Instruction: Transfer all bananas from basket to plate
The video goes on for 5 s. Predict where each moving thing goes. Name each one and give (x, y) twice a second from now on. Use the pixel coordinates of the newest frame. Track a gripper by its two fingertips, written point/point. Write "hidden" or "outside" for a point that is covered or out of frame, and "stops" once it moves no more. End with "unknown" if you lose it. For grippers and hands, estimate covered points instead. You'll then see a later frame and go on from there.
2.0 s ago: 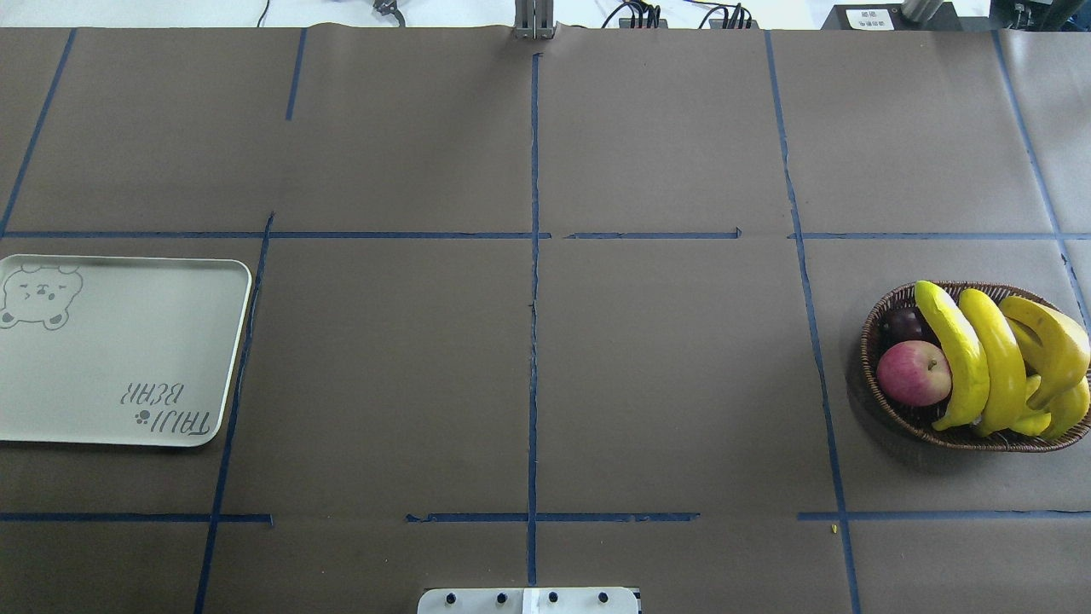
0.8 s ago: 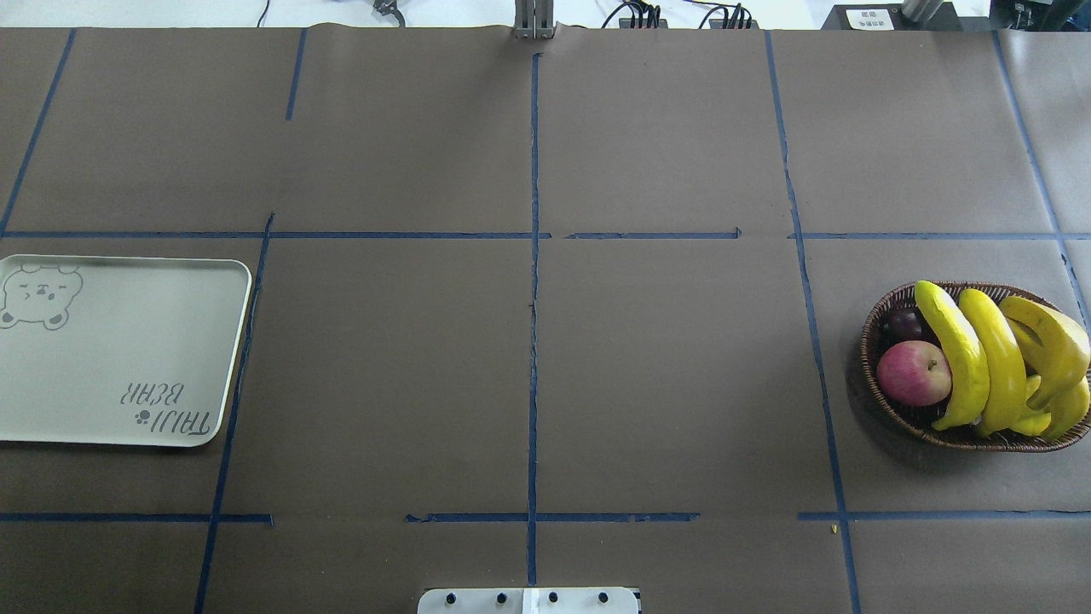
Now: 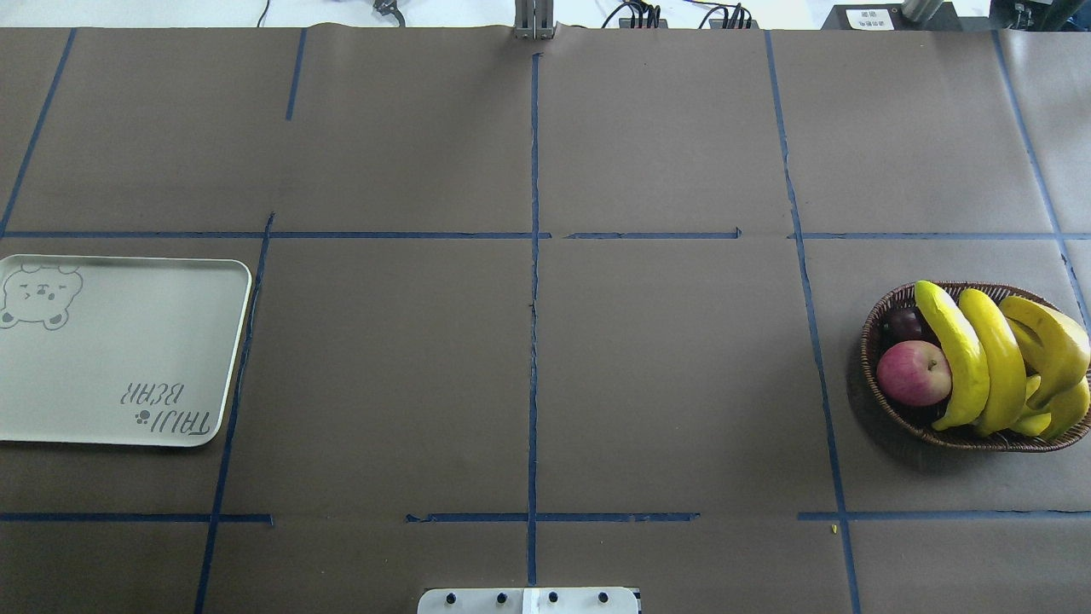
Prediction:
short thick yellow banana: (1055, 346) (1055, 346) (1055, 346) (1055, 346) (1054, 346) (1051, 344) (1048, 338) (1030, 300) (971, 251) (901, 222) (811, 212)
robot's left gripper: outside outside outside outside outside outside outside outside outside outside (105, 242)/(165, 235)
robot's right gripper: outside (1071, 329)/outside (1047, 352)/outside (1035, 358)/outside (1026, 356)/(1084, 362) (1032, 358)/(1068, 362) (1029, 350)/(1059, 352) (1024, 317)/(1053, 317) (953, 264)/(978, 264) (884, 234)/(907, 234) (795, 217)/(819, 223)

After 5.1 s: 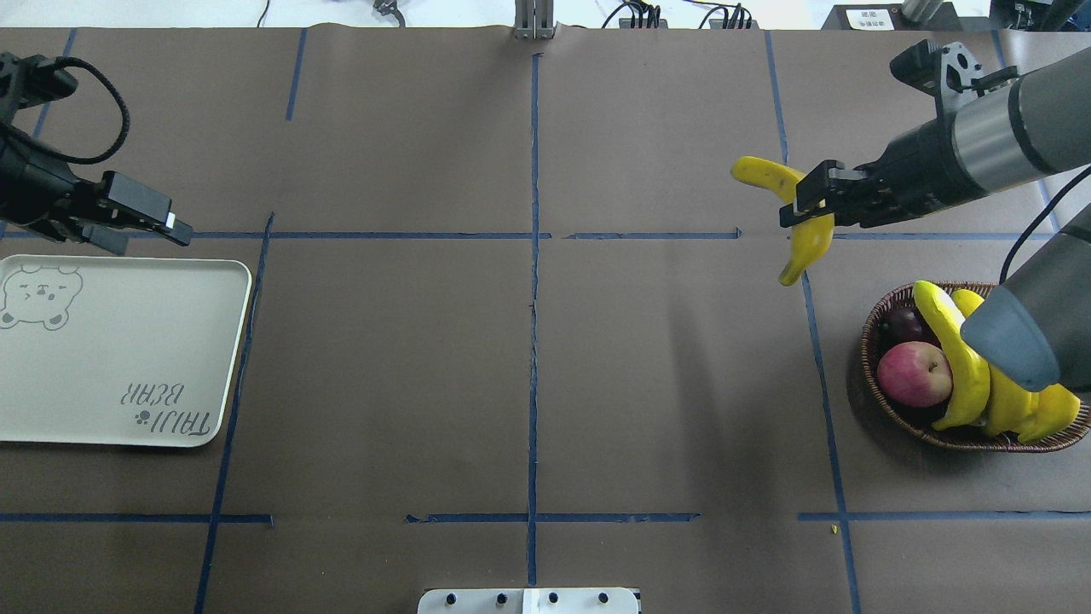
short thick yellow banana: (796, 211) (690, 231) (596, 252) (542, 276) (514, 297) (501, 312) (498, 319) (498, 322) (492, 322) (474, 322) (412, 302)
robot's left gripper: (128, 245)/(188, 237) (248, 221)/(309, 192) (344, 241)/(405, 193) (427, 277)/(482, 217) (454, 275)/(507, 212) (469, 283)/(521, 222) (477, 300)/(527, 244) (499, 290)/(518, 269) (497, 288)/(516, 268) (479, 290)/(497, 270) (417, 269)/(432, 248)
robot's right gripper: (778, 220)/(802, 226) (671, 239)/(695, 247) (578, 261)/(604, 268) (520, 288)/(547, 295) (496, 308)/(524, 315) (479, 326)/(508, 332) (477, 326)/(506, 332) (478, 327)/(507, 333) (467, 323)/(527, 336) (471, 323)/(540, 338) (525, 311)/(590, 328)

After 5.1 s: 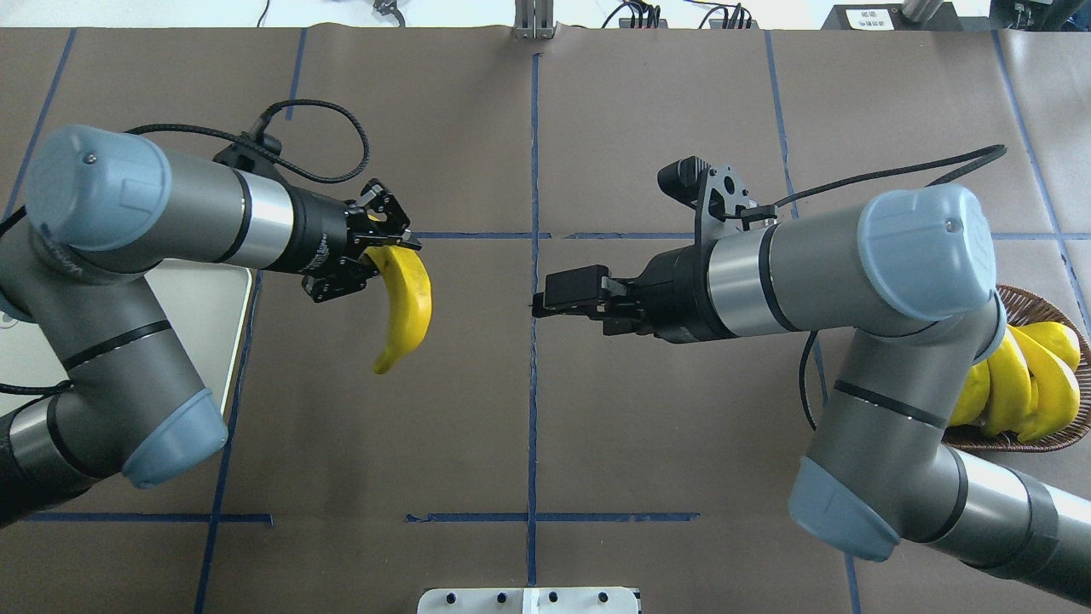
short thick yellow banana: (402, 298) (264, 318) (132, 344) (56, 337) (20, 334) (4, 331) stops
robot's left gripper: (401, 267)/(416, 246) (264, 290)/(280, 272) (142, 322)/(162, 307) (62, 304)/(82, 292) (34, 310)/(53, 299) (3, 312)/(24, 302) outside/(20, 291) outside stops
robot's right gripper: (537, 306)/(601, 324) (608, 290)/(674, 306) (687, 300)/(757, 299) (771, 319)/(840, 303) (789, 324)/(858, 306) (790, 324)/(858, 307) (790, 322)/(859, 305) (851, 322)/(922, 304) (951, 343)/(1019, 320) (1044, 363)/outside (1065, 364)/outside

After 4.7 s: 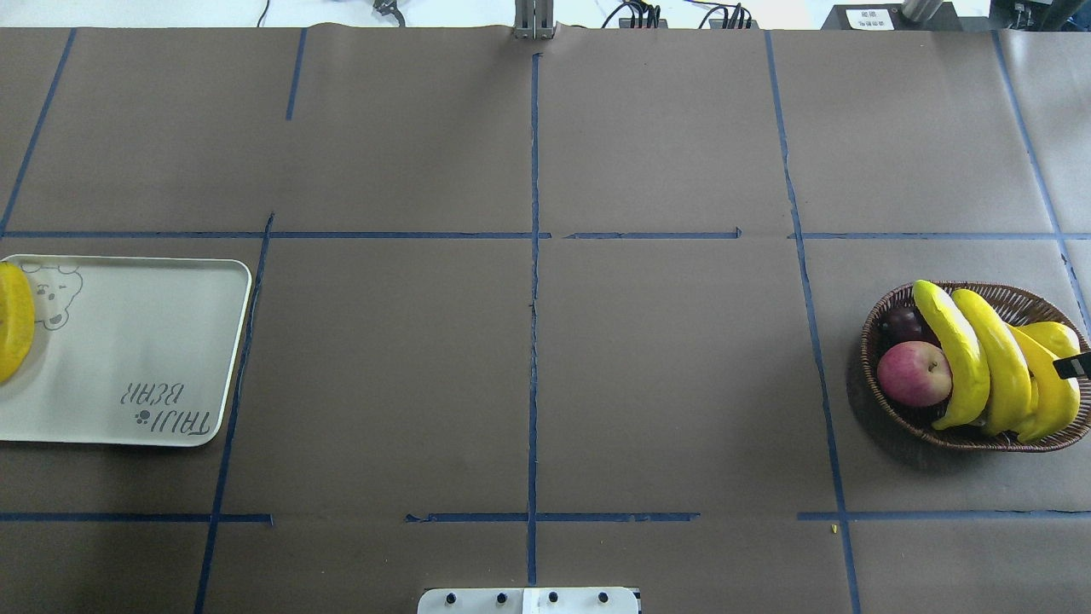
long curved yellow banana: (1048, 382) (1048, 382) (1048, 382) (1048, 382) (1048, 382) (1049, 382) (1054, 380) (1063, 354) (1070, 327) (1061, 292) (938, 255)
robot's left gripper: outside outside outside outside outside outside outside outside outside outside outside/(8, 242)
robot's right gripper: (1057, 368)/outside (1068, 364)/outside (1062, 379)/outside (1052, 398)/outside (1035, 400)/(1083, 399) (1032, 400)/(1063, 399) (1034, 399)/(1056, 398) (1044, 393)/(1066, 392) (1083, 360)/outside (1065, 321)/(1086, 321) (958, 264)/(975, 262)

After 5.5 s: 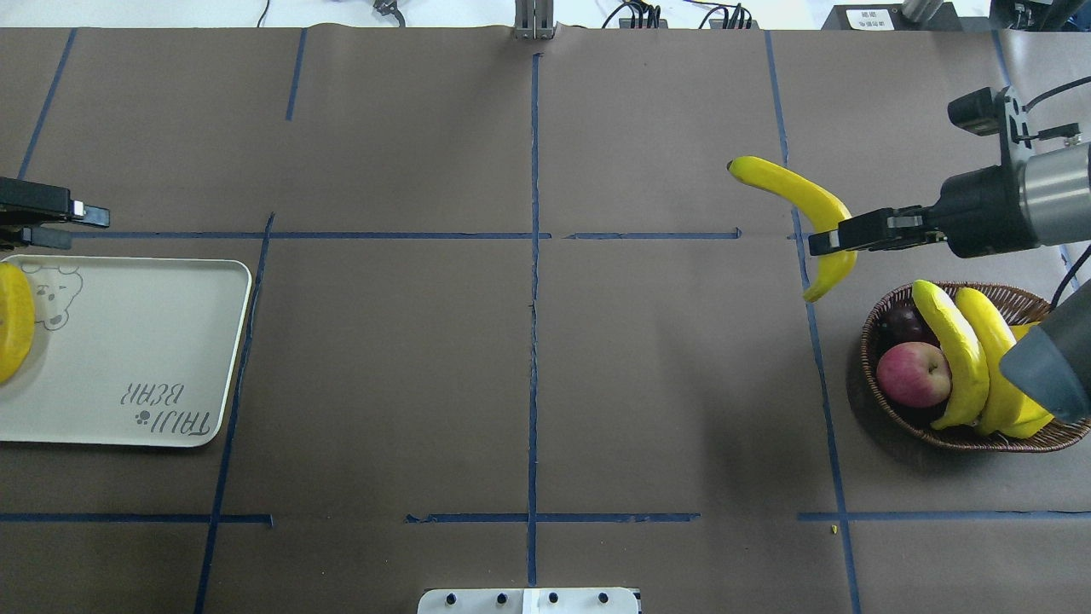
long curved yellow banana: (813, 218) (710, 225) (639, 232) (582, 245) (541, 262) (518, 277) (503, 287) (504, 286) (505, 285) (503, 286) (483, 293)
robot's left gripper: (70, 239)/(106, 220) (160, 209)/(194, 169) (293, 228)/(335, 184) (371, 228)/(421, 176) (429, 230)/(476, 170) (458, 254)/(506, 196) (476, 277)/(523, 223) (503, 261)/(522, 238) (506, 259)/(521, 239) (502, 260)/(517, 241) (489, 266)/(504, 247)
robot's right gripper: (808, 247)/(825, 247) (700, 253)/(719, 258) (618, 256)/(640, 262) (573, 272)/(596, 277) (518, 296)/(544, 301) (490, 311)/(517, 316) (485, 313)/(511, 317) (484, 311)/(511, 316) (485, 311)/(512, 316) (475, 308)/(533, 319) (496, 301)/(566, 315)

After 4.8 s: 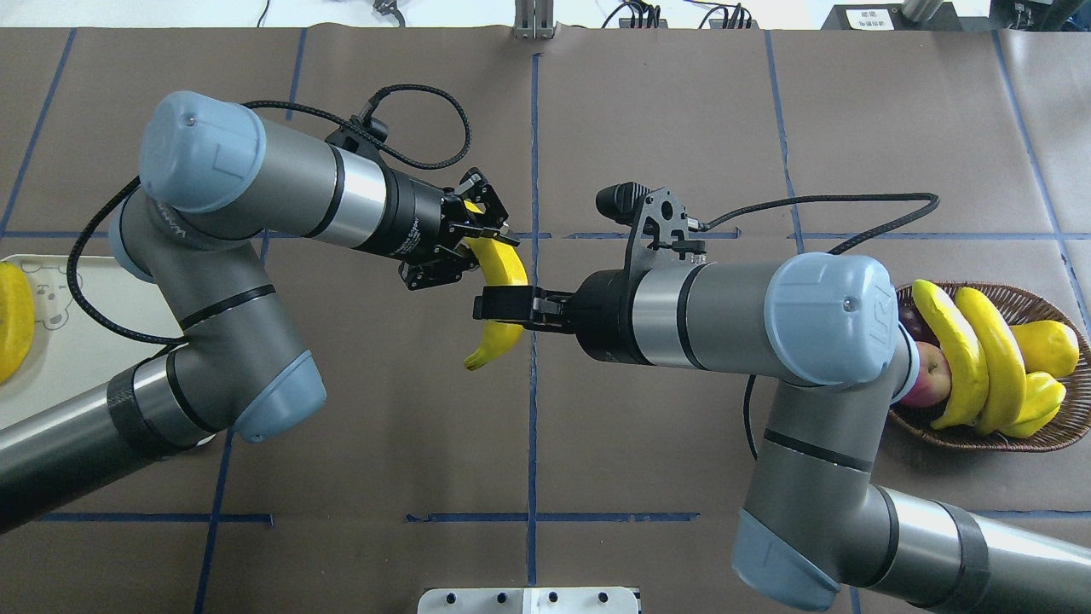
long curved yellow banana: (499, 288) (459, 299) (347, 307) (227, 317) (112, 337) (53, 329) (42, 326) (49, 329) stops
robot's left gripper: (498, 262)/(513, 243) (461, 274)/(476, 255) (372, 269)/(386, 252) (235, 296)/(253, 284) (126, 323)/(146, 317) (59, 313)/(80, 309) (48, 304)/(68, 295) (49, 307)/(68, 297) (15, 306)/(70, 284) (25, 275)/(81, 253) (86, 266)/(140, 249)
robot's right gripper: (479, 307)/(547, 320) (545, 287)/(613, 304) (653, 264)/(717, 286) (743, 287)/(818, 293) (848, 316)/(926, 298) (900, 322)/(977, 298) (901, 322)/(978, 298) (901, 322)/(977, 298) (901, 322)/(978, 298) (916, 329)/(992, 304) (988, 357)/(1062, 324)

